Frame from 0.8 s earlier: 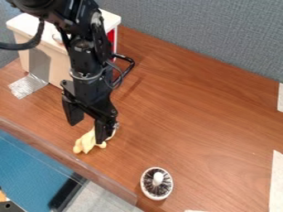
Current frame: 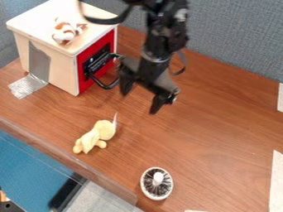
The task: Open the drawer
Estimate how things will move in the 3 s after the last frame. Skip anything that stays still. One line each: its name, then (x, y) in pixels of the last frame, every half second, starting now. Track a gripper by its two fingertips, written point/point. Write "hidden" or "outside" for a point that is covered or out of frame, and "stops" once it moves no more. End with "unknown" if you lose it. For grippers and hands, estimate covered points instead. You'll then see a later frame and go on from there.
red-fronted wooden drawer: (81, 56) (81, 56) (81, 56) (85, 57) (102, 64) (110, 68) (119, 71)
black robot gripper: (124, 95)/(153, 113) (117, 85)/(142, 99) (110, 74)/(131, 85) (123, 81)/(134, 86) (142, 85)/(151, 89) (151, 89)/(161, 92) (161, 92)/(171, 96)

